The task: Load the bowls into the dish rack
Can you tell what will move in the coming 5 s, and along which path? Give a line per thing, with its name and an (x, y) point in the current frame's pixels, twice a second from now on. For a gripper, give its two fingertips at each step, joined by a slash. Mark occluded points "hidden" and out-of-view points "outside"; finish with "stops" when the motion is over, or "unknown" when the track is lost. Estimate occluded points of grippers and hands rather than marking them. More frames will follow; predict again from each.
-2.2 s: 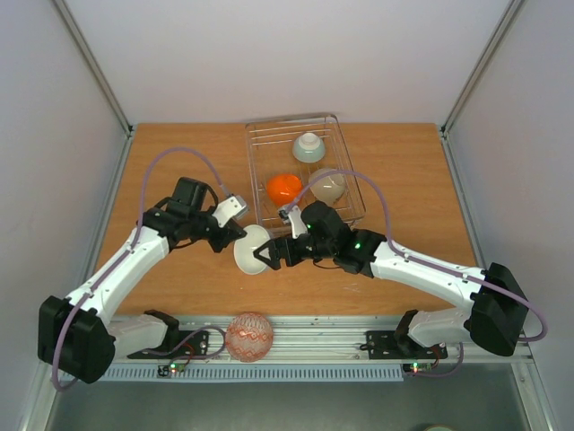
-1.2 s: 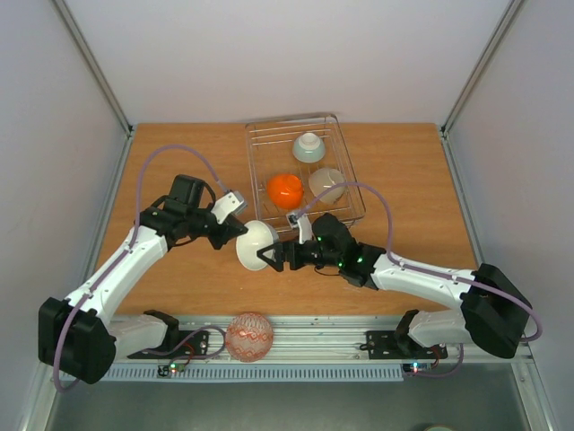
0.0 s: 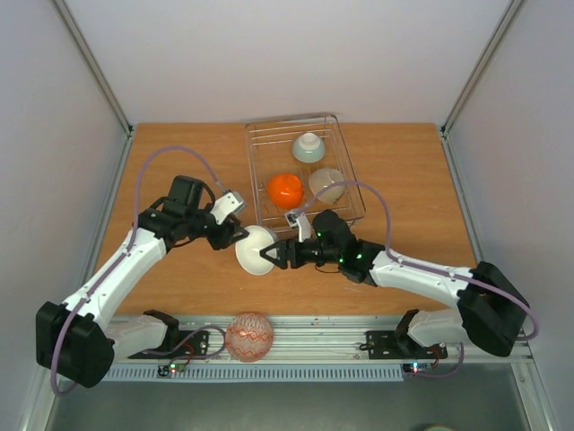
white bowl: (257, 250) (268, 215) hidden (272, 139) (275, 140) (278, 142) (282, 148) (281, 152) stops
robot's left gripper: (245, 222)/(251, 232) (236, 206)/(251, 224) (237, 210)/(250, 228) (238, 212)/(251, 229) (239, 214)/(251, 230) (240, 215)/(251, 230) (240, 216)/(251, 230) (241, 217)/(251, 232) (247, 231)/(254, 243) (260, 265)/(263, 277) (258, 294)/(258, 309)
robot's right gripper: (258, 254)/(267, 240) (262, 203)/(279, 184) (259, 152)/(274, 135) (261, 143)/(272, 126) (266, 142)/(273, 125) (271, 143)/(276, 126) (270, 150)/(278, 126) (263, 156)/(274, 130) (252, 142)/(270, 116) (281, 153)/(306, 129) (302, 172)/(330, 151)

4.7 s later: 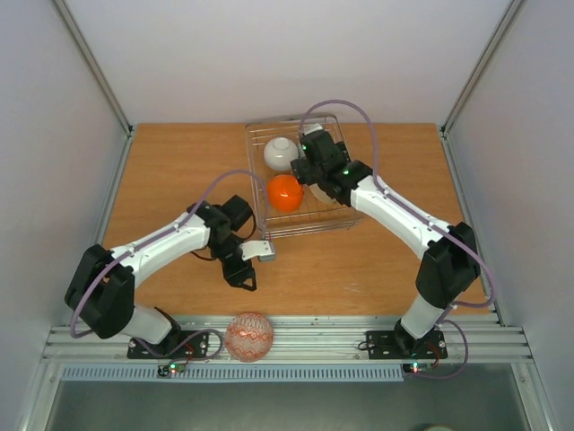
red and blue patterned bowl: (248, 337) (248, 337) (250, 336) (252, 335) (257, 313) (264, 271) (265, 241) (264, 230) stops
robot's left gripper: (258, 275)/(260, 289) (260, 296)/(260, 311) (261, 308)/(260, 318) (260, 317)/(260, 317) (265, 304)/(265, 304) (263, 245)/(263, 245) (259, 225)/(259, 225) (253, 214)/(253, 214) stops
robot's right gripper: (296, 159)/(324, 137) (305, 176)/(333, 156) (311, 182)/(338, 162) (313, 182)/(340, 162) (312, 187)/(339, 170) (299, 208)/(325, 192) (281, 227)/(300, 210) (279, 231)/(290, 212) (277, 234)/(280, 216) (277, 239)/(279, 220) (270, 244)/(273, 225)

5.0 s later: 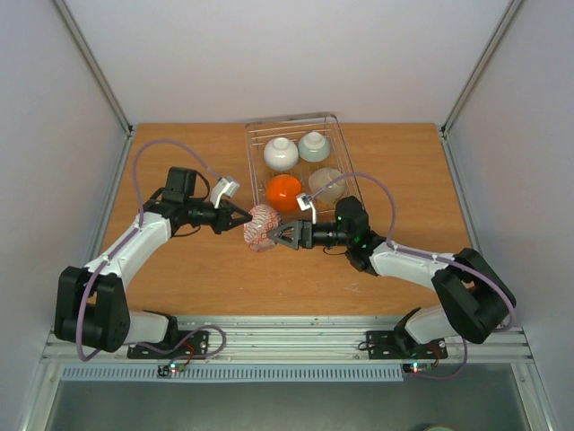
red and blue patterned bowl: (263, 227) (261, 226) (261, 222) (283, 170) hidden hidden hidden (300, 163) stops
robot's left gripper: (254, 216)/(254, 216) (253, 216)/(253, 216) (247, 207)/(256, 219) (236, 198)/(250, 213) (237, 204)/(250, 219) (240, 213)/(252, 226) (240, 215)/(252, 228) stops
robot's right gripper: (270, 244)/(272, 225) (268, 241)/(270, 229) (265, 233)/(270, 217) (270, 179)/(288, 160) (280, 151)/(299, 134) (282, 149)/(297, 132) (289, 152)/(303, 134) (293, 159)/(305, 141) (295, 164)/(307, 145) (294, 164)/(306, 146) (288, 165)/(302, 144)

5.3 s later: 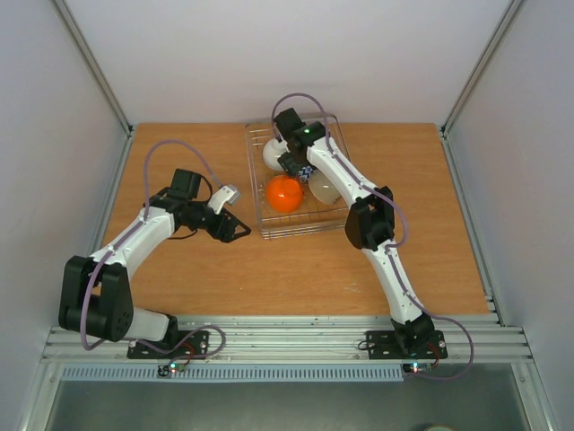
robot's right gripper: (285, 163)/(299, 142) (272, 164)/(287, 143) (273, 162)/(285, 147) (274, 162)/(282, 151) (277, 157)/(277, 157) (281, 148)/(281, 148) (288, 150)/(288, 150) (289, 158)/(289, 158) (290, 157)/(290, 157) (300, 150)/(300, 150) (298, 145)/(298, 145)

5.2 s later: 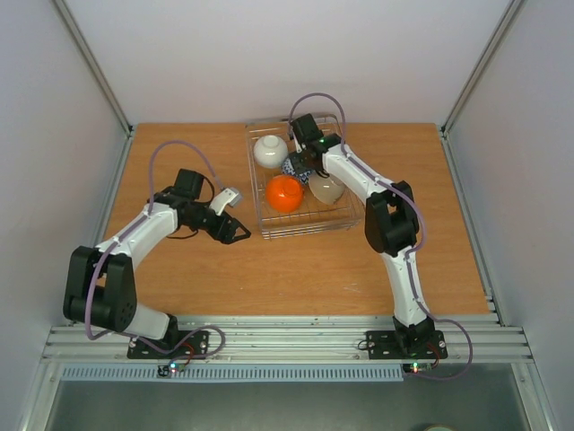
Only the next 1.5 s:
robot's left gripper: (241, 221)/(253, 233) (241, 221)/(253, 233) (233, 209)/(247, 223) (222, 200)/(240, 214)
robot's right gripper: (296, 152)/(296, 152) (296, 153)/(296, 153) (307, 143)/(316, 136) (338, 178)/(354, 169)

